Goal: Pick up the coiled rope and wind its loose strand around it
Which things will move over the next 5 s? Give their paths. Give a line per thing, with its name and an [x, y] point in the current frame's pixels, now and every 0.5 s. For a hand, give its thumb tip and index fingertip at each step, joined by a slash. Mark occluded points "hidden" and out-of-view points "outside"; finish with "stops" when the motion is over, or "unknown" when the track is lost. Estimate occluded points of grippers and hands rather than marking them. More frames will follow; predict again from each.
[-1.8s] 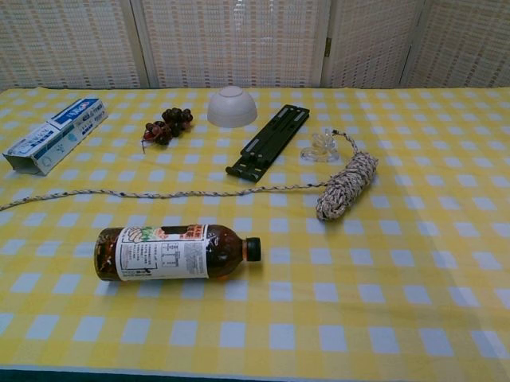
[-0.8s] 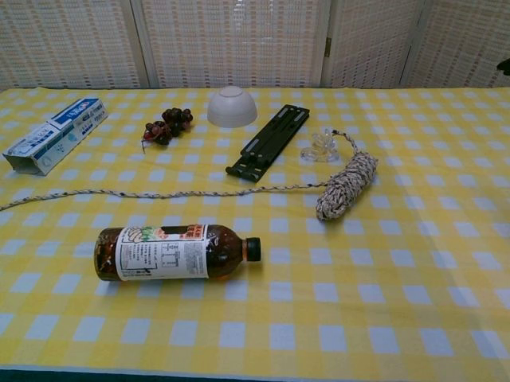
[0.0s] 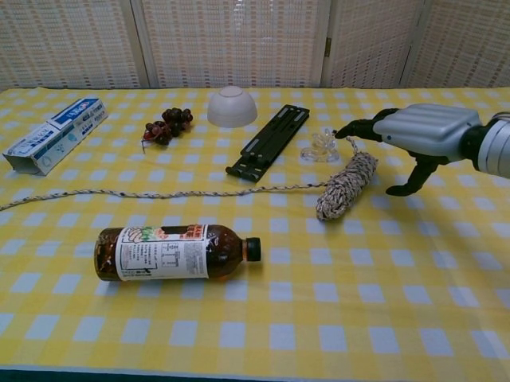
coiled speckled rope: [344, 185] [344, 185] [344, 187] [346, 187] [348, 177] [347, 164] [345, 159] [344, 164] [345, 169] [346, 171] [337, 161]
left robot hand: outside outside outside outside outside [15, 153]/[27, 124] [36, 186]/[47, 165] [49, 199]/[58, 181] [58, 202]/[62, 191] [59, 200]/[60, 194] [58, 177]/[60, 172]
right robot hand: [387, 192]/[335, 136] [367, 199]/[328, 160] [360, 198]/[332, 172] [361, 197]/[343, 176] [361, 187]/[346, 167] [360, 175]/[347, 152] [358, 169]/[343, 147] [356, 174]/[342, 152] [358, 179]/[343, 156] [359, 182]/[345, 159] [350, 174]/[338, 151]

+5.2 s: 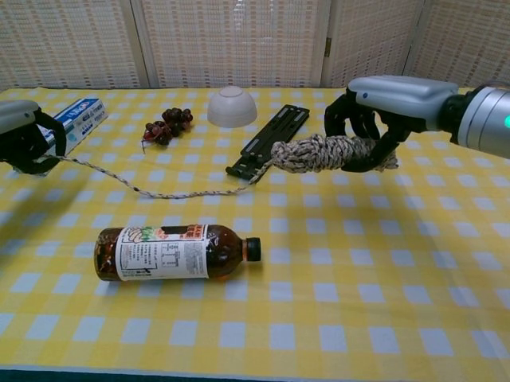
coiled speckled rope: [330, 154] [266, 151] [208, 154] [207, 102] [224, 48] [254, 28] [276, 28] [243, 69] [204, 107] [182, 125] [180, 96]
left robot hand: [58, 160]/[61, 154] [106, 47]/[109, 41] [166, 21]/[169, 14] [155, 47]/[159, 40] [116, 96]/[121, 88] [85, 126]/[89, 119] [68, 125]/[70, 119] [85, 74]/[88, 68] [149, 16]/[152, 9] [180, 4]/[182, 0] [159, 27]/[162, 21]
right robot hand: [343, 167]/[333, 143] [283, 169]/[274, 140] [225, 175]/[226, 146] [206, 121]/[219, 93] [214, 62]/[236, 38] [237, 34]/[262, 12] [261, 38]/[282, 13] [245, 97]/[259, 49] [215, 142]/[223, 89] [186, 154]/[202, 114] [172, 120]/[197, 97]

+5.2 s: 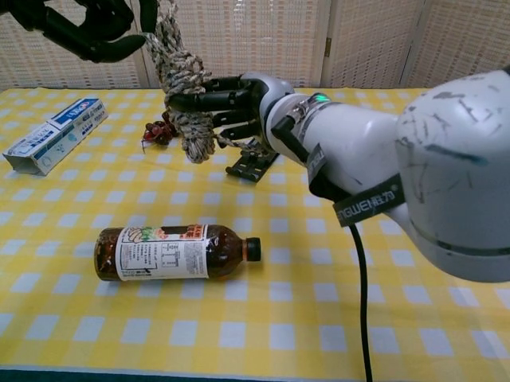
coiled speckled rope: [182, 79] [226, 30] [239, 19] [227, 34] [188, 56] [172, 92] [169, 113] [171, 105] [173, 74] [190, 49] [215, 40]
left robot hand: [144, 39]/[148, 31] [87, 77]/[91, 70] [68, 98]/[71, 91] [93, 84]/[96, 78] [137, 69]/[142, 62] [166, 44]/[170, 39] [178, 28]/[182, 23] [179, 36]/[183, 30] [181, 47]/[184, 40] [155, 45]/[158, 38] [135, 67]/[153, 28]
right robot hand: [170, 101]/[197, 85] [209, 32]/[238, 27] [223, 7]/[248, 3] [209, 36]/[239, 14] [185, 80]/[206, 36] [179, 121]/[193, 75] [173, 140]/[189, 99] [165, 125]/[189, 98] [157, 86]/[188, 70] [173, 53]/[206, 44] [198, 46]/[230, 27]

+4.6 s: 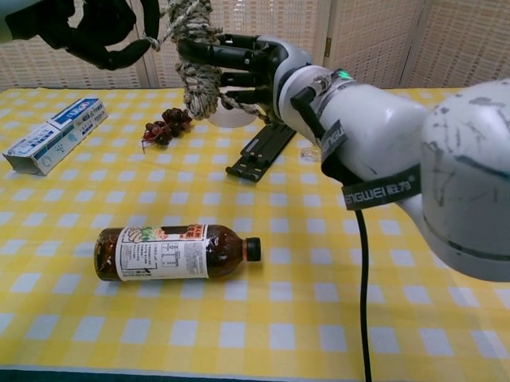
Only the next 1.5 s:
coiled speckled rope: [194, 44] [220, 39] [249, 39] [264, 44]
left robot hand: [148, 44]/[151, 37] [132, 73]/[154, 26] [94, 96]/[121, 33] outside
right robot hand: [178, 47]/[211, 39] [203, 46]/[235, 24] [244, 53]/[265, 17] [264, 66]/[282, 23]

